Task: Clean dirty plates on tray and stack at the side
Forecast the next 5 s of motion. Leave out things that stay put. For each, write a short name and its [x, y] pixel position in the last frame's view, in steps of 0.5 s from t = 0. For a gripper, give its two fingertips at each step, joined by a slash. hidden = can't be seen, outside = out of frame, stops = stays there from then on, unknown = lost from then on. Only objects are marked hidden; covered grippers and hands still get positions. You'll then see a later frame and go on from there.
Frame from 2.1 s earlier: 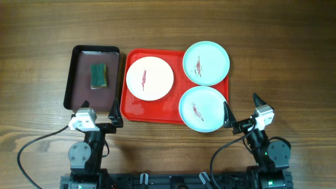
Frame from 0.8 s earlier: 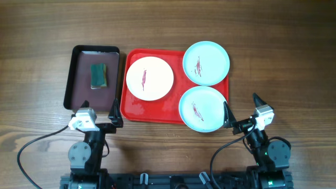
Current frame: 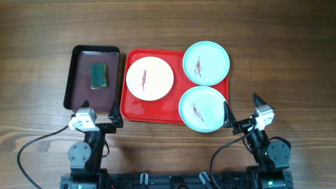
robot's left gripper: [88, 101]/[114, 99] [89, 101]/[114, 99] [87, 98]/[113, 96] [84, 84]/[112, 79] [94, 78]/[122, 70] [70, 77]/[96, 63] [70, 74]/[95, 62] [79, 76]/[101, 66] [88, 77]/[104, 73] [93, 74]/[103, 72] [100, 78]/[105, 77]
robot's right gripper: [225, 102]/[252, 94] [226, 101]/[254, 91] [222, 102]/[249, 91] [213, 83]/[236, 64] [202, 50]/[220, 47] [172, 71]/[181, 72] [168, 76]/[174, 77] [171, 78]/[172, 78] stops

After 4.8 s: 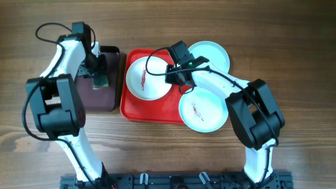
white plate: [149, 78] [149, 78] [148, 78] [147, 80] [148, 82] [148, 82] [148, 81] [148, 81] [151, 82] [151, 84] [149, 86]
green sponge: [100, 77] [102, 79] [98, 77] [113, 70] [132, 76] [138, 82] [139, 81] [145, 83] [159, 87] [164, 91] [155, 95]
robot's left gripper: [97, 76]/[106, 74] [102, 77]/[102, 77] [95, 69]/[95, 69] [106, 67]/[106, 67] [138, 78]/[138, 78] [154, 89]/[155, 89] [146, 70]/[146, 70] [135, 85]/[135, 85] [149, 85]/[149, 85] [167, 79]/[167, 79] [141, 83]/[141, 83]
robot's right gripper: [171, 78]/[171, 78] [171, 78]/[171, 78] [170, 78]/[170, 78] [169, 81]/[169, 81] [170, 81]/[170, 81] [171, 81]/[171, 81] [171, 78]/[171, 78] [169, 81]/[169, 81] [173, 84]/[173, 84] [173, 82]/[173, 82] [169, 85]/[169, 85]

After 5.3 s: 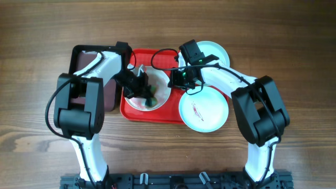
white plate: [148, 88] [150, 81] [150, 79] [149, 81] [148, 82] [148, 82] [154, 80] [162, 77] [168, 64] [172, 57] [168, 74]
green sponge: [150, 98] [160, 83] [165, 80] [167, 85] [153, 81] [130, 66] [120, 61] stops
robot's left gripper: [151, 97]/[151, 97] [164, 80]/[164, 80] [129, 78]/[129, 78] [158, 90]/[158, 90] [154, 75]/[154, 75] [125, 54]/[125, 54] [113, 56]/[113, 56] [115, 57]/[115, 56] stops
robot's right gripper: [169, 85]/[169, 86] [172, 82]/[172, 82] [170, 83]/[170, 83] [170, 84]/[170, 84] [170, 84]/[170, 84] [170, 84]/[170, 84] [182, 80]/[182, 80] [185, 73]/[186, 73] [189, 60]/[189, 60] [183, 49]/[183, 49] [182, 68]/[182, 68]

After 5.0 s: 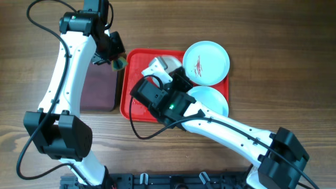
white plate: [168, 74] [186, 70] [261, 69] [257, 80] stops
light blue plate: [203, 109] [203, 109] [203, 109] [203, 109] [203, 109] [203, 109] [204, 107] [206, 104] [206, 103] [206, 103] [189, 96]
light blue plate: [206, 63] [206, 63] [206, 63] [206, 63] [206, 63] [206, 63] [205, 61] [204, 59] stops
robot's right gripper: [182, 68]/[182, 68] [215, 63]/[215, 63] [287, 79]/[287, 79] [277, 90]/[280, 94] [251, 78]/[256, 81] [228, 84]/[233, 85] [227, 85]/[227, 86] [225, 79]/[229, 79] [229, 91]/[235, 93] [229, 101]/[234, 102] [228, 104]/[228, 104]

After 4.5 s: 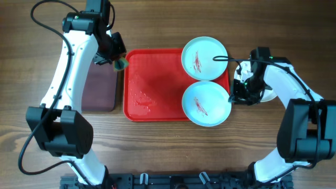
light blue plate: [206, 103] [189, 96] [172, 88] [160, 86] [155, 89] [152, 90] [154, 86] [156, 82] [155, 84] [152, 89] [149, 96]
green sponge: [120, 63] [121, 63] [121, 63] [122, 63] [126, 65] [134, 69] [142, 76] [150, 83] [156, 85] [157, 86] [143, 96]
robot's left gripper: [117, 57]/[117, 57] [118, 57]/[118, 57] [118, 57]/[118, 57] [118, 57]/[118, 57] [118, 57]/[118, 57] [132, 65]/[132, 65] [147, 90]/[147, 90] [153, 80]/[153, 80] [151, 86]/[151, 86] [153, 80]/[153, 80] [139, 92]/[139, 92]
robot's right gripper: [229, 101]/[234, 102] [228, 104]/[228, 104] [198, 89]/[199, 89] [181, 93]/[181, 93] [175, 87]/[182, 88] [174, 88]/[174, 88] [175, 87]/[175, 87] [178, 85]/[178, 85] [176, 87]/[176, 87] [174, 89]/[174, 89] [170, 89]/[171, 89]

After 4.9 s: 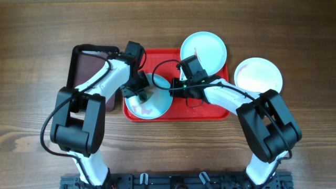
light blue plate: [149, 96] [149, 95] [149, 93] [149, 92] [148, 92] [148, 91] [148, 95] [148, 94] [149, 90] [152, 88] [164, 82]
green sponge: [143, 96] [141, 96] [138, 95] [139, 95] [157, 96] [154, 88] [138, 95] [139, 100] [141, 86] [133, 73] [128, 75]
robot's left gripper: [139, 93]/[139, 93] [151, 97]/[151, 97] [159, 82]/[159, 82] [128, 97]/[128, 97] [156, 100]/[156, 100] [160, 83]/[160, 83] [131, 99]/[131, 98] [145, 100]/[145, 100] [143, 77]/[143, 77] [127, 64]/[127, 64] [125, 67]/[125, 67]
robot's right gripper: [171, 90]/[171, 90] [171, 88]/[171, 88] [170, 88]/[170, 88] [169, 89]/[169, 89] [169, 89]/[169, 89] [170, 88]/[170, 88] [168, 90]/[168, 90] [170, 89]/[170, 89] [172, 87]/[172, 87] [172, 90]/[172, 90] [191, 76]/[192, 76]

